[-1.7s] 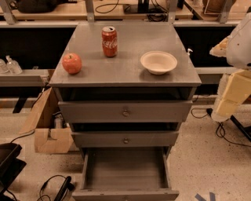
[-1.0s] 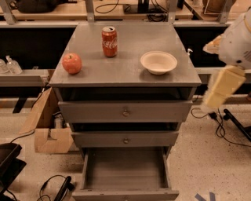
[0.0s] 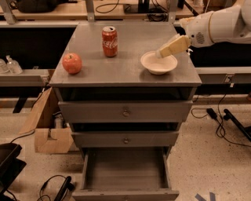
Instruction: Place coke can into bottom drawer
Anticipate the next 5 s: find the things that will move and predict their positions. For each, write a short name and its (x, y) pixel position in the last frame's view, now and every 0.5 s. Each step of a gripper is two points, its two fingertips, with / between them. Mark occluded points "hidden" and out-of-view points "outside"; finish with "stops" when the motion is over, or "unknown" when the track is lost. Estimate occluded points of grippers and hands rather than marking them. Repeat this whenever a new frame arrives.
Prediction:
red coke can: (109, 42) (109, 42) (109, 42) (109, 42) (109, 42) (109, 42) (109, 42) (109, 42) (109, 41) (108, 40) (104, 37)
robot gripper: (158, 55)/(180, 21) (149, 50)/(172, 20) (140, 46)/(164, 19) (129, 40)/(153, 14) (123, 44)/(146, 20) (114, 51)/(136, 30) (105, 52)/(127, 31) (99, 47)/(117, 29) (98, 40)/(109, 28) (97, 38)/(105, 27) (93, 35)/(100, 23)

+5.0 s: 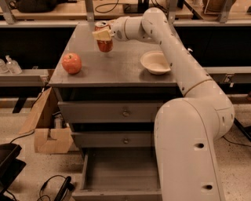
red coke can: (104, 37) (105, 26) (103, 34) (100, 51) (98, 62) (100, 80) (106, 121) (106, 137) (105, 145) (103, 158) (105, 173)
robot gripper: (93, 35)/(100, 23) (93, 24)/(101, 11) (90, 34)/(98, 17) (87, 54)/(95, 32) (86, 66)/(93, 42) (88, 85)/(95, 61) (95, 125)/(102, 103) (95, 142)/(102, 121) (94, 149)/(100, 129) (94, 162)/(100, 143) (98, 177)/(103, 161)

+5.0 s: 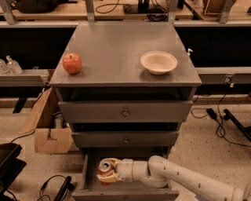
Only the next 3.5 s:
red coke can: (105, 173) (104, 173) (102, 174) (104, 169) (109, 164) (111, 167) stops
robot gripper: (98, 177)/(103, 161) (96, 177)/(101, 162) (95, 177)/(100, 163) (98, 172)/(102, 158) (103, 167)/(107, 155) stops

